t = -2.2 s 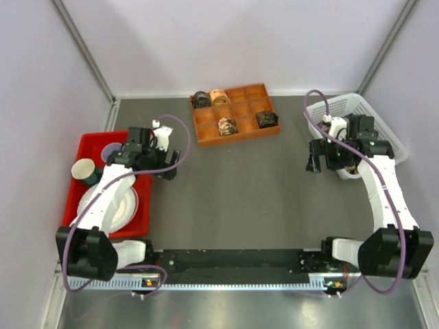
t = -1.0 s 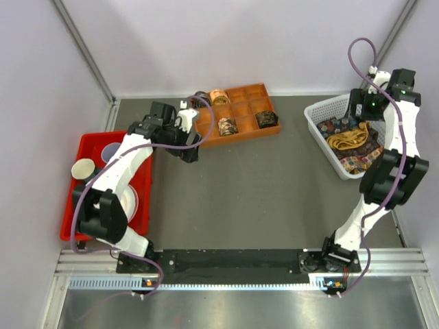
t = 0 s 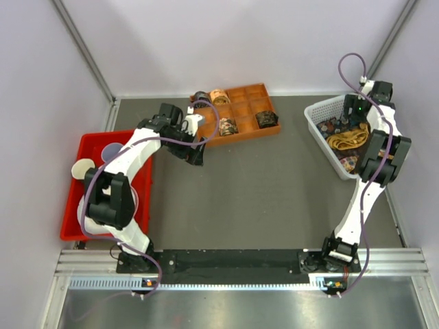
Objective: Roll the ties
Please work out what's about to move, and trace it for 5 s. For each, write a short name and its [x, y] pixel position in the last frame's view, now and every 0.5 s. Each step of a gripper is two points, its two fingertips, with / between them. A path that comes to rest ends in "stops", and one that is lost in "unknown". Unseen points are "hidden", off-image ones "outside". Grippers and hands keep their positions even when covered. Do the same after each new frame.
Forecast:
dark floral tie: [338, 126] [338, 125] [345, 112] [353, 93] [321, 104] [273, 136] [289, 158] [336, 155] [297, 207] [272, 217] [275, 215]
robot's left gripper: [186, 155]/[203, 164] [187, 155]/[203, 164] [187, 156]/[203, 164] [184, 150]/[201, 158] [180, 145]/[199, 153] [176, 143]/[194, 155] [170, 148]/[189, 158] [172, 147]/[191, 156] [162, 149]/[182, 154] [168, 154]/[185, 160] [240, 165]/[242, 184]
robot's right gripper: [341, 118]/[358, 121] [342, 120]/[351, 120] [353, 105]/[353, 105] [373, 64]/[373, 64] [360, 39]/[360, 39] [276, 115]/[276, 115] [294, 123]/[294, 123] [344, 131]/[344, 131] [265, 175]/[265, 175] [244, 211]/[253, 190] [326, 190]/[344, 184]

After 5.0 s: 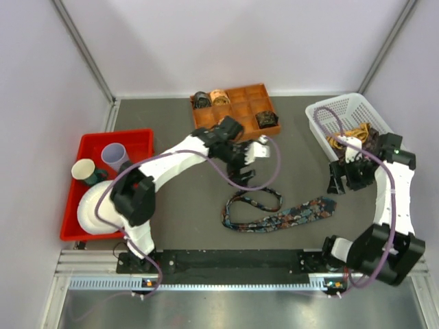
dark floral tie: [276, 215] [276, 215] [276, 215] [268, 216] [265, 217] [268, 216] [276, 214] [285, 211] [292, 206] [294, 194] [291, 194]
white plastic basket: [356, 134] [356, 134] [356, 134] [356, 134] [356, 134] [356, 134] [356, 134] [356, 134] [354, 130] [347, 117] [345, 113]
robot's left gripper: [247, 166]/[247, 185] [284, 191]/[276, 207] [275, 200]/[275, 200] [229, 176]/[229, 176] [204, 194]/[204, 194] [203, 193]/[203, 193] [206, 183]/[206, 183] [197, 193]/[197, 193] [198, 200]/[198, 200] [197, 197]/[197, 197] [198, 192]/[199, 206]
robot's right gripper: [328, 191]/[346, 186] [336, 197]/[353, 192] [336, 198]/[352, 192] [319, 200]/[328, 190] [318, 201]/[324, 193] [325, 201]/[325, 201] [360, 200]/[360, 200] [388, 202]/[388, 202] [371, 182]/[371, 182] [368, 164]/[368, 164] [372, 198]/[372, 198]

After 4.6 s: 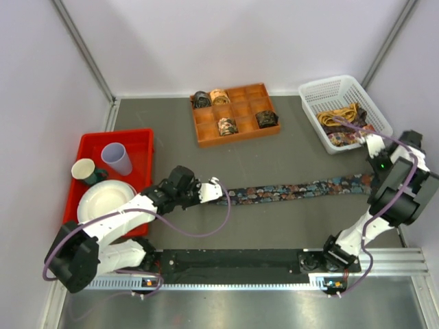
dark floral tie: [295, 191] [290, 195] [288, 196] [289, 197] [291, 199] [291, 199] [291, 199] [294, 197] [302, 194] [309, 191] [310, 191]
robot's left gripper: [197, 196]/[197, 196] [205, 183]/[207, 197] [213, 189]/[213, 195] [205, 193]/[205, 193] [200, 193]/[199, 210] [206, 186]/[207, 209] [207, 188]/[207, 208] [214, 193]/[214, 200] [229, 195]/[229, 199] [228, 180]/[230, 202] [226, 156]/[234, 180]
robot's right gripper: [377, 178]/[377, 178] [372, 198]/[372, 198] [373, 197]/[373, 197] [376, 197]/[376, 197] [379, 199]/[381, 197] [356, 202]/[369, 186] [332, 205]/[339, 188] [348, 198]/[350, 191] [365, 191]/[367, 183] [361, 188]/[370, 167] [307, 141]/[321, 127]

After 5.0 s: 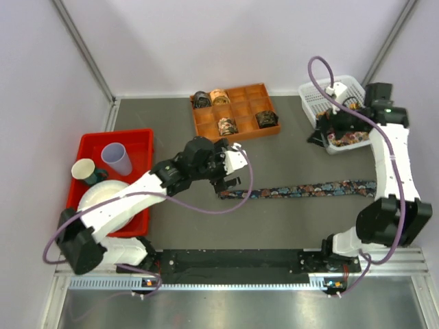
robot's left gripper: [226, 156]/[234, 181] [219, 170]/[225, 192] [218, 173]/[223, 194] [218, 185]/[220, 200] [221, 188]/[221, 199] [221, 190]/[222, 196] [222, 191]/[222, 197] [220, 192]/[221, 197] [223, 192]/[223, 197] [233, 190]/[233, 194] [230, 190]/[231, 194]
robot's right gripper: [307, 141]/[321, 127] [272, 162]/[288, 152] [257, 167]/[269, 167] [255, 189]/[256, 189] [252, 196]/[253, 196] [252, 194]/[252, 194] [242, 199]/[242, 199] [239, 193]/[239, 193] [235, 195]/[235, 195] [233, 191]/[233, 191] [233, 191]/[233, 192]

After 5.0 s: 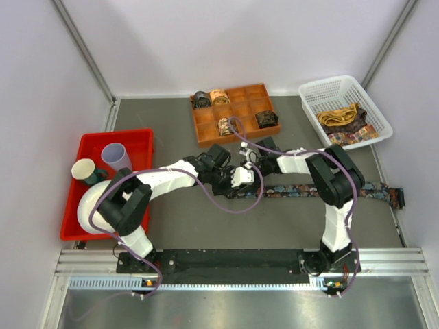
robot's left gripper: [230, 190]/[231, 193] [233, 188]/[233, 192] [237, 192]/[236, 196] [236, 191]/[236, 196] [237, 191]/[237, 196] [234, 172]/[237, 191] [223, 165]/[227, 183] [218, 183]/[221, 203] [232, 184]/[232, 205] [236, 186]/[237, 199] [236, 189]/[236, 199]
robot's right gripper: [234, 192]/[234, 192] [249, 189]/[251, 190] [245, 189]/[248, 191] [238, 190]/[240, 191] [239, 191]/[239, 191] [240, 194]/[240, 194] stops

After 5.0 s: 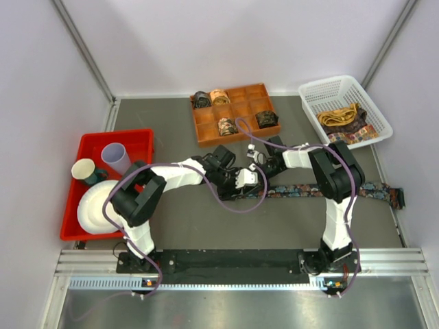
robot's left gripper: [235, 188]/[235, 199] [230, 187]/[231, 199] [233, 190]/[233, 195] [244, 190]/[245, 194] [243, 190]/[243, 195] [242, 191]/[242, 195] [242, 191]/[242, 195] [242, 192]/[242, 195] [241, 183]/[242, 198] [243, 187]/[243, 198] [243, 192]/[244, 195]

